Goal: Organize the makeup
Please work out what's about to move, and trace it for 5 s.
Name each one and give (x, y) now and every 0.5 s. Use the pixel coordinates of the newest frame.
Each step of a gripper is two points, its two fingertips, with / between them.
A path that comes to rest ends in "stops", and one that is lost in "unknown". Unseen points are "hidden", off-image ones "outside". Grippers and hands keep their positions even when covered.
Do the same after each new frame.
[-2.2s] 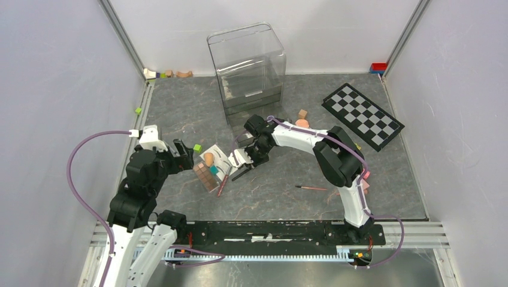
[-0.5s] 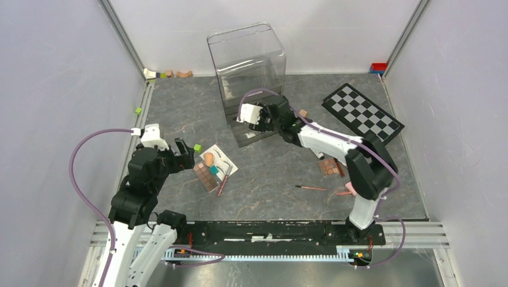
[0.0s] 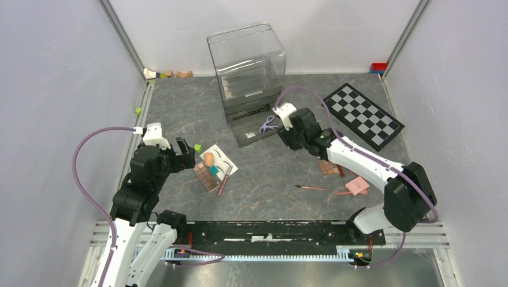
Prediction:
slim pink brush with dark tip: (310, 188) (310, 188) (312, 186) (310, 182) (290, 168) hidden hidden (262, 124) stops
robot's right gripper: (289, 142)/(300, 133) (307, 179)/(321, 173) (305, 190)/(318, 183) (313, 186)/(316, 185) (296, 178)/(296, 178) (260, 123)/(260, 123) (255, 121)/(255, 119) (258, 115)/(261, 107) (297, 145)/(318, 139) (320, 165)/(343, 169) (330, 171)/(350, 183)

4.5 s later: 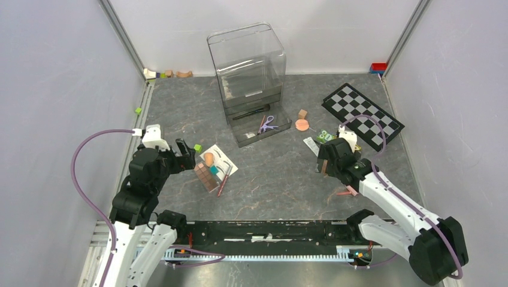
coral powder brush: (351, 192) (351, 192) (351, 192) (350, 190) (350, 176) (351, 162) (302, 150) (281, 145) (261, 135) hidden (260, 119)
robot's right gripper: (321, 166)/(343, 170) (331, 172)/(350, 184) (337, 183)/(351, 196) (343, 188)/(347, 191) (351, 178)/(351, 178) (346, 161)/(346, 162) (299, 155)/(299, 155) (283, 150)/(283, 150) (266, 139)/(266, 139) (257, 114)/(257, 114) (271, 112)/(274, 102)

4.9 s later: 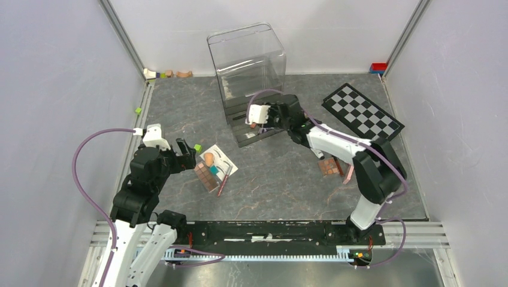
robot's right gripper: (269, 114)/(271, 105) (290, 108)/(303, 99) (306, 137)/(324, 134) (318, 151)/(336, 148) (326, 141)/(335, 138) (326, 146)/(335, 143) (325, 153)/(331, 151) (325, 150)/(332, 148) (325, 150)/(333, 148) (323, 152)/(328, 151) (326, 148)/(326, 148)

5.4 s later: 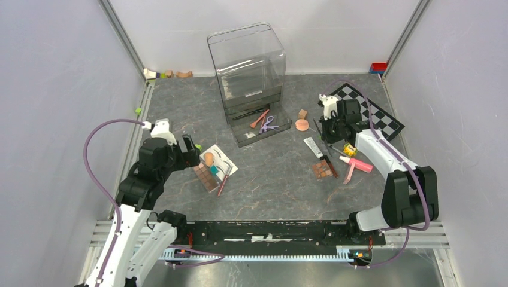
long thin black brush: (323, 137) (286, 146) (268, 150) hidden hidden hidden (251, 116) stops
robot's right gripper: (323, 138)/(323, 138) (287, 145)/(287, 145) (262, 149)/(262, 149) (262, 125)/(262, 125) (262, 123)/(262, 123) (261, 120)/(261, 117) (280, 119)/(282, 115) (319, 129)/(323, 127) (331, 146)/(337, 144) (329, 153)/(335, 151) (331, 152)/(337, 150)

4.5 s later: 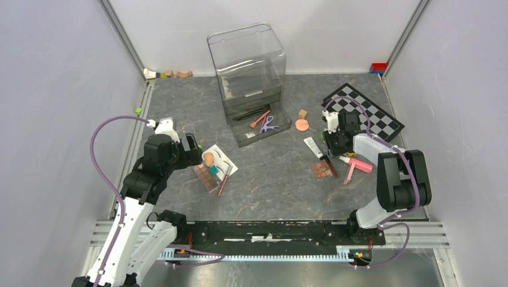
black and silver eyeliner: (337, 150) (337, 149) (337, 148) (337, 147) (337, 147) (335, 146) (333, 142) (321, 136) (277, 136) (254, 137) hidden
robot's right gripper: (329, 153)/(335, 151) (331, 152)/(337, 150) (332, 150)/(338, 148) (330, 149)/(336, 147) (333, 144)/(340, 142) (334, 146)/(337, 145) (332, 145)/(332, 145) (318, 133)/(318, 133) (274, 130)/(274, 130) (249, 125)/(248, 125) (247, 127)/(247, 126)

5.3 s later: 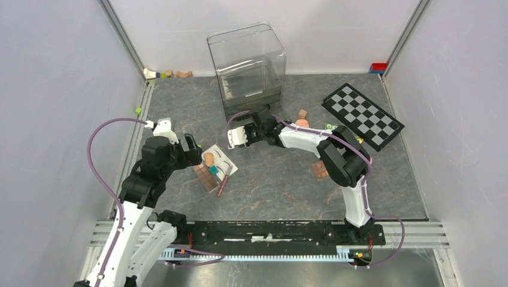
round peach powder puff: (302, 124) (302, 124) (302, 124) hidden hidden hidden hidden (302, 124) (303, 125) (308, 121) (315, 114)
robot's right gripper: (248, 131)/(248, 130) (250, 131)/(249, 128) (250, 129)/(250, 126) (263, 125)/(264, 121) (290, 126)/(293, 124) (308, 127)/(314, 126) (303, 127)/(308, 128) (307, 125)/(313, 127) (308, 124)/(309, 124) (316, 121)/(316, 121) (322, 111)/(322, 111)

